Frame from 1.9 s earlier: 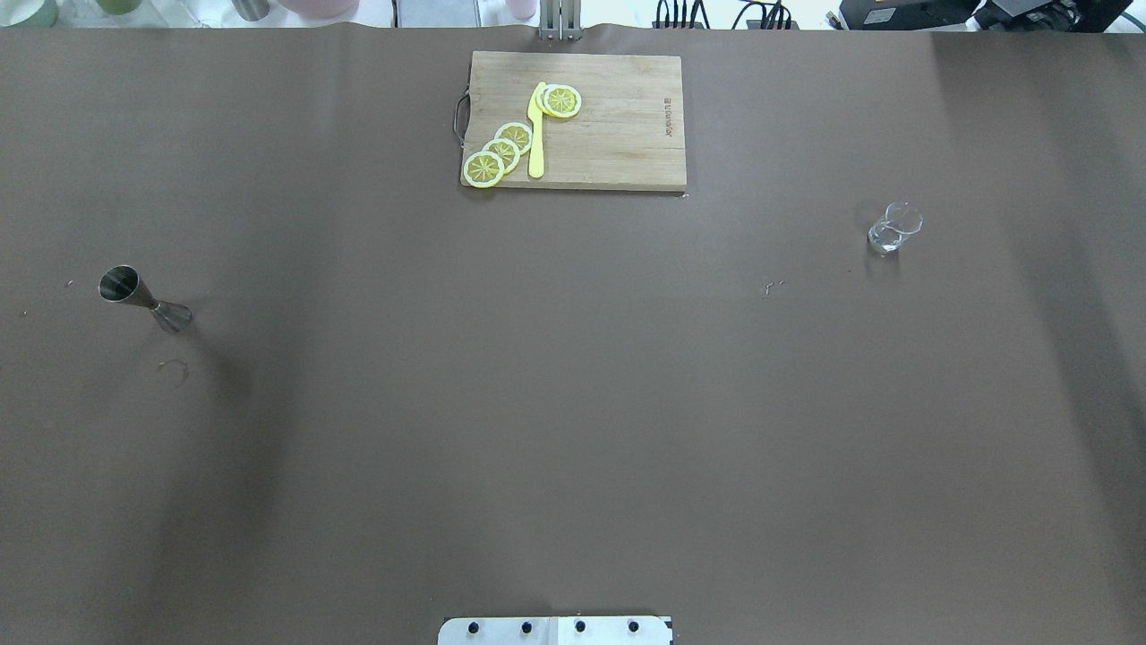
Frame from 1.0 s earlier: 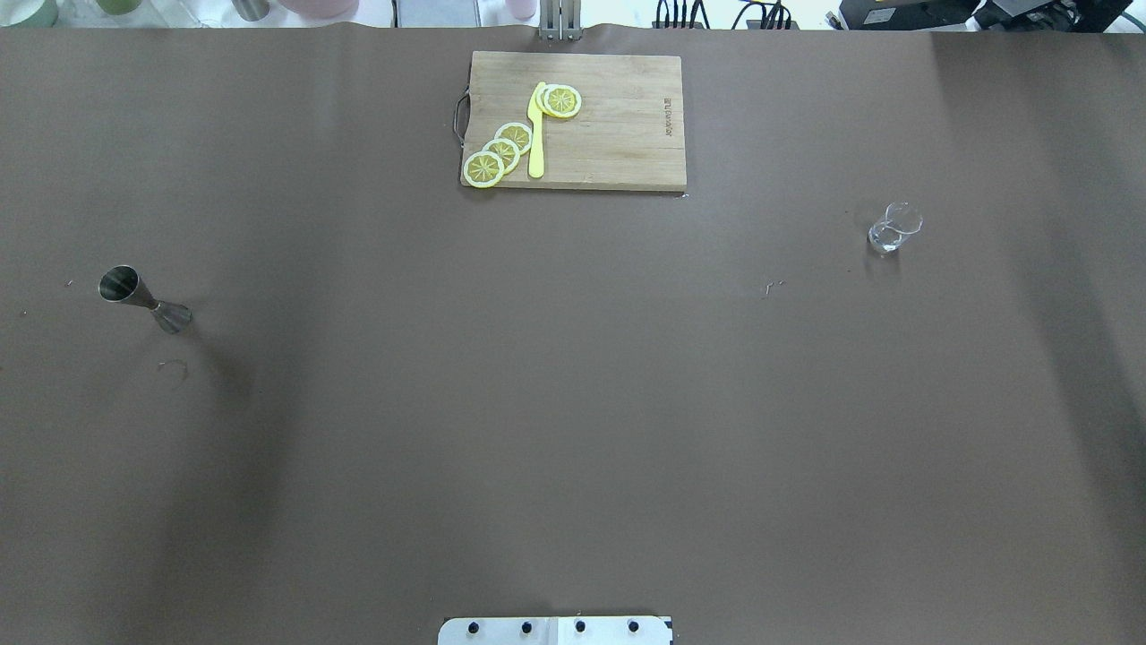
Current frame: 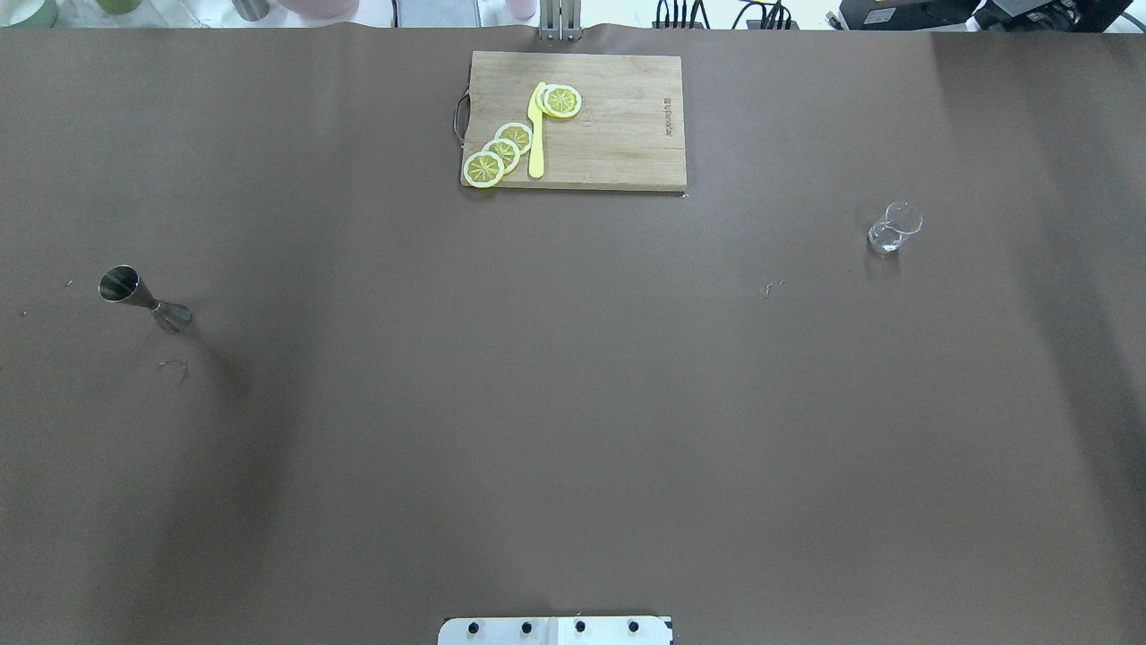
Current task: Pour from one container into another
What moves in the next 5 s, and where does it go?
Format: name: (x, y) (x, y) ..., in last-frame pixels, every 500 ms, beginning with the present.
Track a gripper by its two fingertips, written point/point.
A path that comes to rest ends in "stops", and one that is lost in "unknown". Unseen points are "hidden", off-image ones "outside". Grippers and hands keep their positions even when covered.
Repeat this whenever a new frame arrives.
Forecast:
robot's left gripper: outside outside outside outside outside outside outside outside outside/(5, 244) outside/(62, 281) (6, 307)/(82, 308)
robot's right gripper: outside outside outside outside (1128, 223)/(1143, 169) (1060, 214)/(1060, 159) (1006, 207)/(1000, 152) (973, 216)/(962, 160) (975, 232)/(960, 178) (980, 246)/(963, 194) (977, 245)/(969, 200)

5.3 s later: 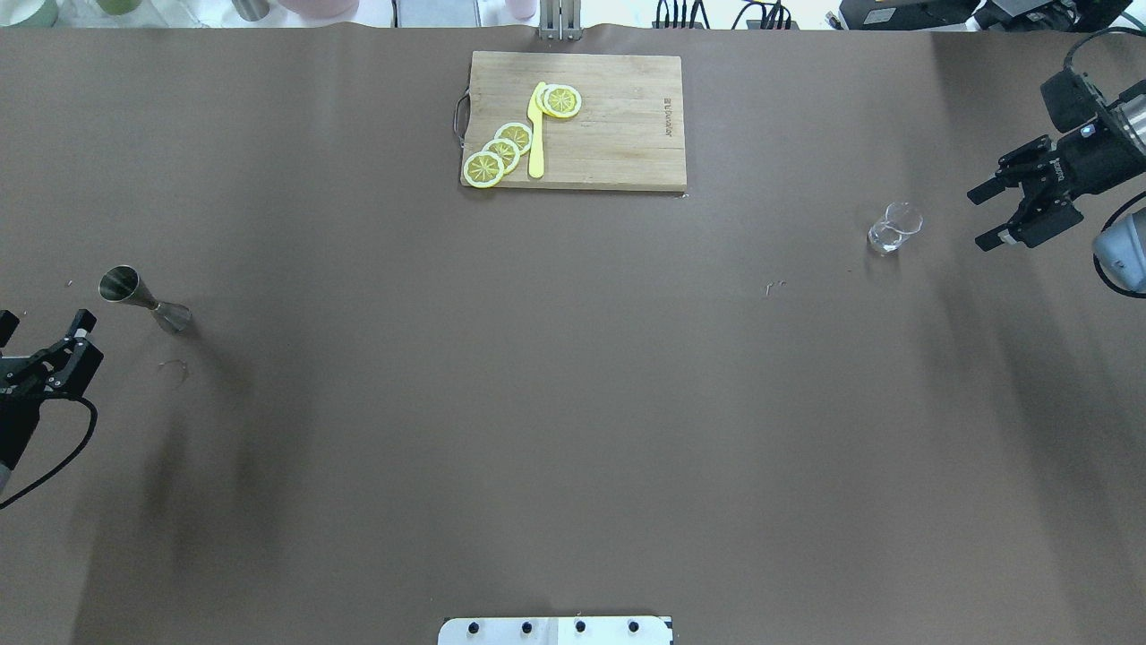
robot's left gripper: (27, 317)/(98, 316) (58, 322)/(130, 321) (89, 326)/(159, 325) (92, 327)/(162, 327) (88, 317)/(158, 315) (111, 294)/(178, 290) (113, 288)/(181, 284) (118, 289)/(185, 284) (123, 290)/(188, 285) (124, 291)/(186, 285) (152, 284)/(169, 283)
robot's right gripper: (975, 241)/(972, 201) (966, 222)/(978, 189) (958, 196)/(984, 172) (947, 176)/(981, 163) (940, 179)/(973, 168) (957, 199)/(983, 175) (977, 221)/(994, 179) (958, 212)/(971, 165) (929, 229)/(935, 177) (924, 242)/(926, 188) (920, 237)/(921, 185)

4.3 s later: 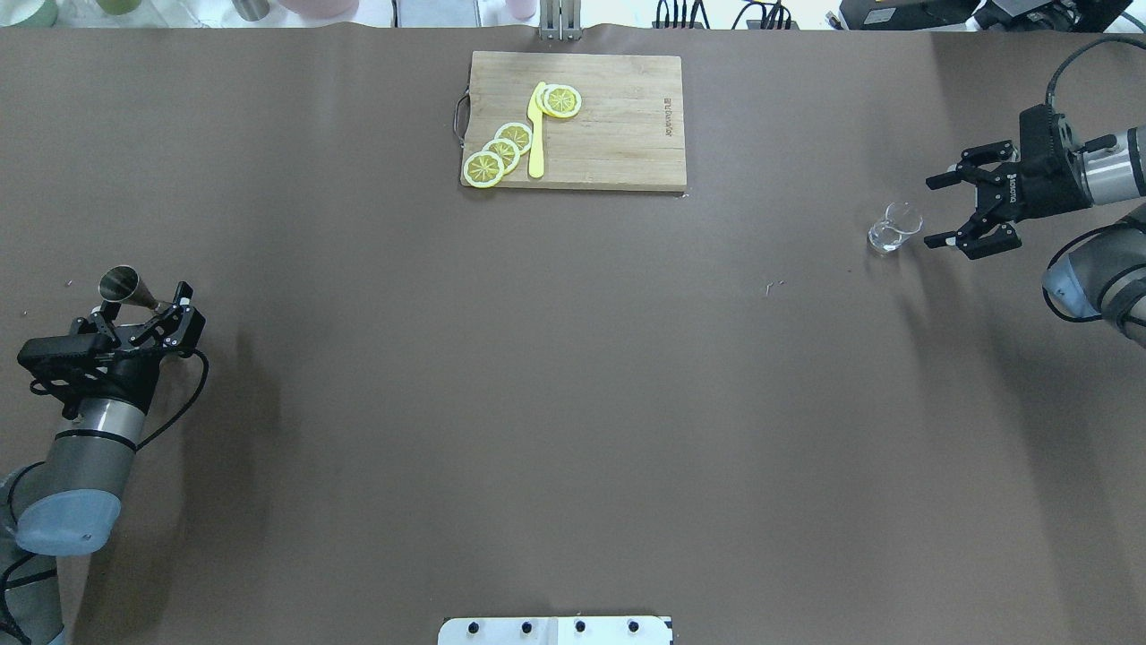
steel jigger: (145, 299) (145, 298) (145, 296) (155, 249) (168, 190) (229, 81) (270, 25) hidden (491, 21) (561, 69) (613, 68)
small clear glass cup: (894, 228) (894, 228) (894, 228) (894, 228) (894, 228) (894, 228) (894, 228) (894, 228) (892, 226) (908, 179) (907, 134)
robot's left gripper: (123, 291)/(188, 285) (137, 288)/(180, 284) (154, 284)/(169, 282) (155, 263)/(171, 262) (170, 194)/(188, 196) (238, 84)/(256, 87) (324, 7)/(342, 12) outside (479, 43)/(494, 50) (545, 89)/(559, 96) (608, 67)/(622, 77)
robot's right gripper: (924, 239)/(927, 186) (922, 239)/(924, 186) (915, 237)/(914, 183) (910, 244)/(905, 189) (909, 249)/(903, 195) (903, 244)/(898, 194) (898, 243)/(893, 196) (893, 242)/(889, 202) (893, 234)/(890, 204) (906, 190)/(903, 161) (893, 119)/(899, 90)

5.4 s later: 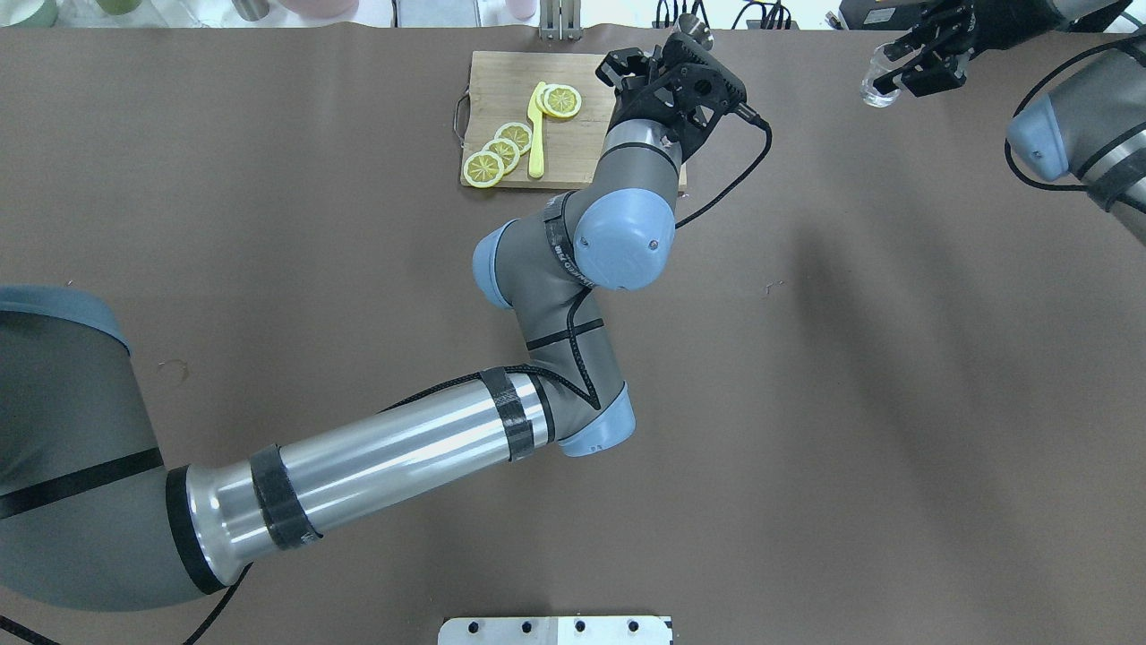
steel jigger: (689, 45) (693, 50) (694, 51) (695, 52) (696, 53) (703, 55) (711, 59) (711, 67) stops
small clear glass cup: (886, 77) (879, 57) (898, 41) (902, 41) (888, 49) (878, 35) (870, 17) hidden hidden hidden hidden
robot's left gripper: (654, 55)/(667, 66) (659, 58)/(671, 70) (657, 59)/(669, 71) (660, 57)/(672, 69) (661, 60)/(673, 72) (669, 67)/(682, 77) (681, 73)/(695, 82) (677, 82)/(691, 91) stops
robot's right gripper: (877, 86)/(886, 56) (868, 65)/(877, 32) (880, 50)/(892, 15) (891, 45)/(904, 11) (874, 57)/(888, 24) (873, 36)/(889, 3) (850, 10)/outside (829, 28)/outside (823, 44)/(836, 2) (789, 25)/outside (779, 25)/outside

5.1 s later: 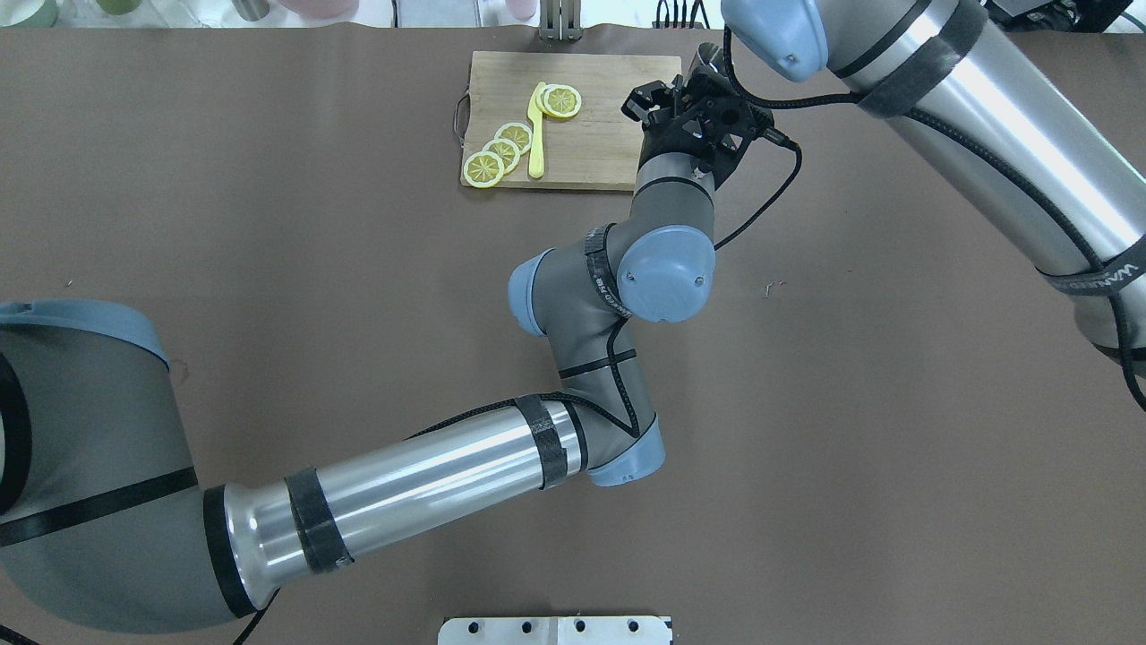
robot's right gripper: (779, 29)/outside (771, 47)/(782, 5) (769, 46)/(778, 3) (768, 45)/(776, 3) (763, 48)/(771, 5) (763, 47)/(769, 5) (761, 51)/(766, 8) (763, 51)/(767, 8) stops

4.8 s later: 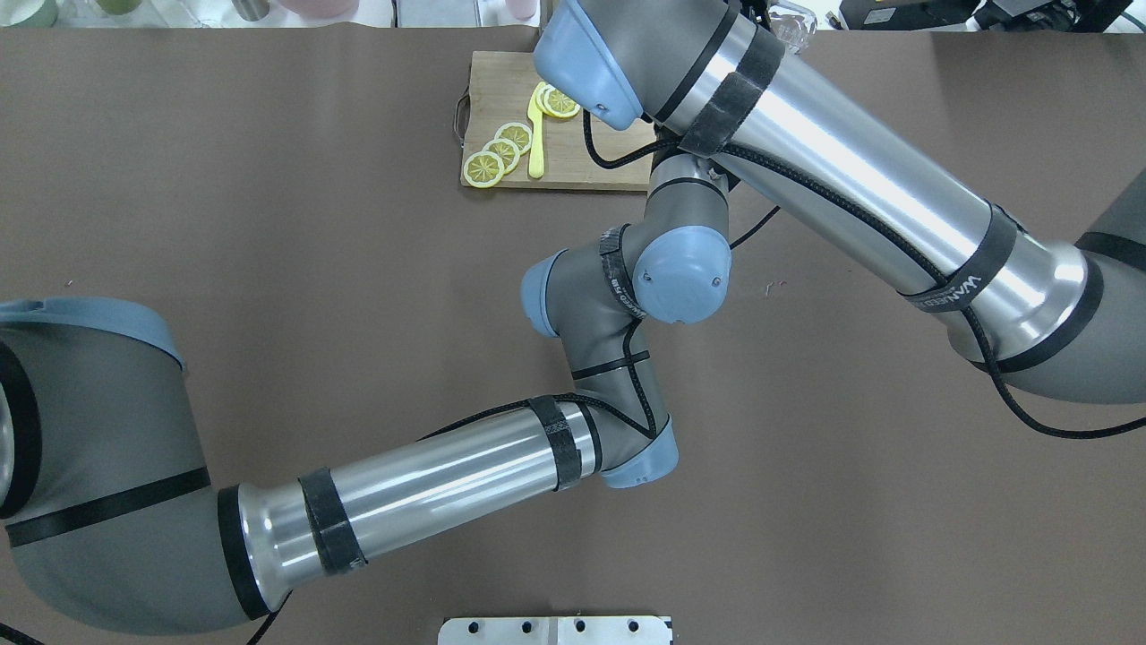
steel jigger: hidden hidden hidden hidden hidden hidden (722, 79) (701, 88) (631, 95) (576, 94) (451, 91)
small clear glass cup: (786, 27) (784, 26) (782, 25) (782, 22) (784, 18) hidden hidden hidden (940, 38) (951, 51) (983, 97)
robot's left gripper: (688, 86)/(702, 95) (688, 86)/(702, 95) (688, 86)/(702, 95) (688, 86)/(702, 95) (688, 86)/(702, 95) (687, 87)/(701, 96) (686, 87)/(700, 96) (674, 93)/(688, 102) (609, 107)/(623, 115) (526, 86)/(541, 93) (439, 97)/(455, 104)
robot's right gripper: (771, 48)/(771, 6) (770, 48)/(769, 6) (768, 46)/(767, 3) (768, 43)/outside (770, 43)/outside (775, 34)/outside (806, 22)/outside (863, 23)/outside (921, 38)/outside (938, 79)/(957, 45) (971, 110)/(991, 76)

